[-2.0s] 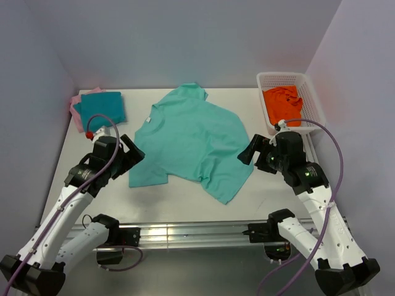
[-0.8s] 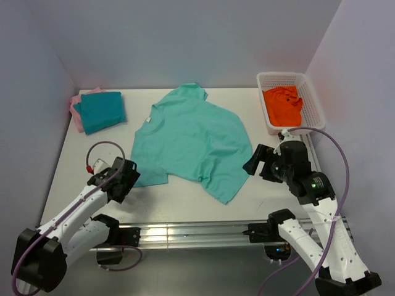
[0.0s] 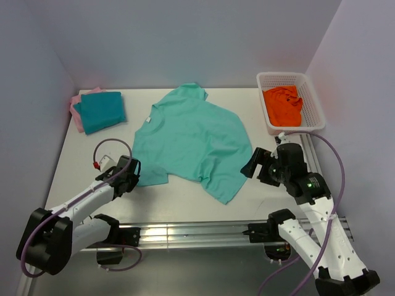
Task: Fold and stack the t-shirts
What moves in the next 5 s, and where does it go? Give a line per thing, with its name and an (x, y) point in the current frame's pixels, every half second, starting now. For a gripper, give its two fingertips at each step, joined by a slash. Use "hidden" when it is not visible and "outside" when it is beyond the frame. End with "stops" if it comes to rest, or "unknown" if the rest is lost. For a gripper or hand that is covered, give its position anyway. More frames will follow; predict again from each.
mint green t-shirt: (191, 142) (191, 142) (190, 142) (189, 141) (185, 141) (185, 141) (199, 96) (168, 94) (194, 139) (194, 142) (193, 149)
robot's left gripper: (134, 180)/(134, 180) (135, 174)/(135, 174) (132, 175)/(132, 175) (130, 174)/(130, 174) (110, 129)/(110, 129) (117, 83)/(117, 83) (121, 50)/(121, 50) (108, 82)/(108, 82) (135, 170)/(135, 170) (131, 181)/(131, 181) (134, 198)/(135, 197)
robot's right gripper: (241, 170)/(258, 176) (228, 198)/(244, 204) (213, 192)/(227, 199) (223, 199)/(223, 199) (243, 141)/(243, 141) (258, 107)/(258, 107) (264, 58)/(264, 58) (254, 108)/(254, 108) (239, 171)/(239, 171) (243, 181)/(243, 181) (249, 193)/(260, 202)

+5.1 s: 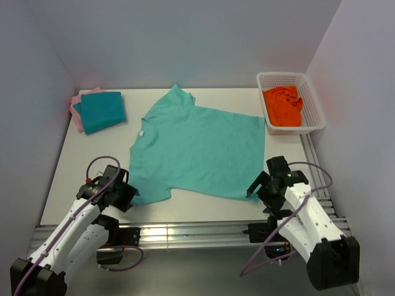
robot's left gripper: (132, 204)/(138, 194) (130, 158)/(139, 146) (155, 131)/(155, 131) (151, 141)/(151, 141) (143, 144)/(143, 144) (126, 128)/(142, 117) (128, 170)/(137, 162) (137, 201)/(138, 200) (134, 206)/(139, 201) (133, 210)/(141, 202) (135, 209)/(140, 204)
robot's right gripper: (247, 196)/(263, 210) (252, 172)/(259, 178) (245, 153)/(245, 153) (234, 143)/(234, 143) (226, 135)/(226, 135) (224, 121)/(239, 128) (238, 146)/(256, 154) (244, 173)/(262, 180) (246, 181)/(264, 188) stops

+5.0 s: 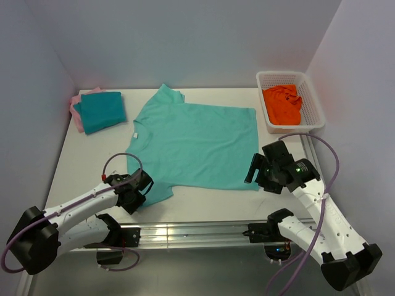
mint green t-shirt: (188, 147) (188, 147) (188, 147) (188, 147) (189, 147) (190, 146) (193, 141) (193, 135) (193, 129) stops
robot's left gripper: (135, 209)/(140, 204) (139, 206)/(139, 206) (141, 201)/(141, 201) (141, 198)/(141, 198) (140, 197)/(140, 197) (141, 192)/(141, 192) (146, 169)/(146, 169) (144, 142)/(144, 142) (153, 122)/(153, 122) (140, 130)/(155, 121) (123, 131)/(138, 120)
robot's right gripper: (246, 181)/(264, 188) (244, 188)/(260, 195) (243, 186)/(256, 194) (249, 187)/(259, 194) (255, 191)/(255, 191) (257, 190)/(257, 190) (257, 170)/(257, 170) (258, 153)/(258, 153) (254, 148)/(254, 148) (258, 147)/(260, 149) (258, 127)/(273, 139)

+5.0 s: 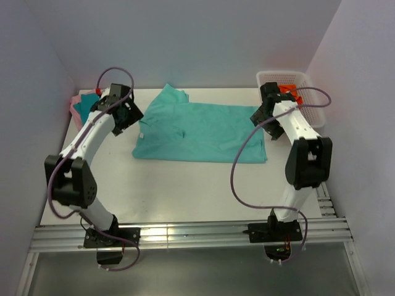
mint green t-shirt: (196, 129) (196, 129) (196, 129) (197, 133) (197, 140) (196, 161) stops
robot's left gripper: (123, 131)/(138, 120) (126, 168)/(140, 156) (132, 158)/(145, 147) (140, 155)/(140, 155) (134, 162)/(134, 162) (124, 187)/(130, 180) (129, 109)/(144, 97) (153, 110)/(163, 103) (159, 114)/(166, 110) (162, 115)/(162, 115) (153, 112)/(153, 112)
robot's right gripper: (258, 127)/(273, 139) (254, 165)/(270, 178) (251, 158)/(265, 170) (259, 161)/(259, 161) (261, 171)/(261, 171) (255, 182)/(270, 195) (256, 162)/(271, 175) (256, 158)/(272, 171) (255, 159)/(271, 172) (251, 135)/(266, 146) (244, 114)/(257, 122)

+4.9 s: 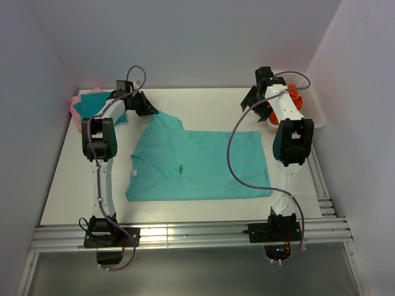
mint green t-shirt: (195, 163) (189, 157) (188, 155) (188, 155) (188, 155) (188, 155) (189, 153) (191, 157) (193, 166) stops
robot's left gripper: (158, 112)/(158, 112) (143, 111)/(143, 111) (150, 112)/(150, 112) (151, 114)/(151, 114) (155, 115)/(155, 115) (152, 106)/(152, 106) (148, 106)/(148, 106) (150, 123)/(150, 123) (145, 165)/(146, 165) (139, 174)/(146, 170) (152, 164)/(152, 164)
robot's right gripper: (245, 112)/(258, 120) (241, 117)/(255, 125) (235, 118)/(247, 125) (241, 119)/(245, 121) (245, 121)/(245, 121) (244, 120)/(244, 120) (247, 112)/(247, 112) (252, 127)/(252, 127) (256, 156)/(259, 158) (251, 149)/(264, 158) (247, 141)/(247, 141)

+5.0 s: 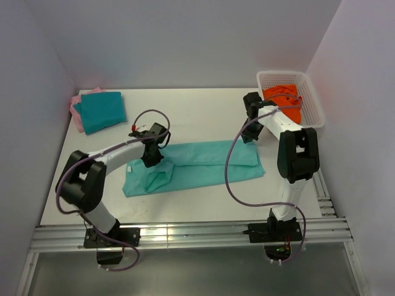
mint green t-shirt: (193, 166) (193, 166) (193, 166) (189, 163) (185, 160) (175, 163) stops
robot's left gripper: (154, 164)/(154, 164) (172, 172)/(172, 172) (161, 157)/(161, 157) (152, 157)/(152, 157) (165, 122)/(165, 122) (184, 109)/(197, 105) (149, 132)/(164, 126) (143, 204)/(156, 197) (140, 207)/(152, 199) (140, 212)/(153, 204) (148, 223)/(159, 217)
robot's right gripper: (246, 142)/(246, 142) (246, 144)/(246, 144) (245, 142)/(245, 142) (243, 155)/(243, 155) (213, 183)/(213, 183) (177, 192)/(191, 187) (194, 186)/(212, 182) (185, 206)/(198, 204) (187, 208)/(187, 208) (198, 208)/(198, 208) (198, 210)/(204, 209)

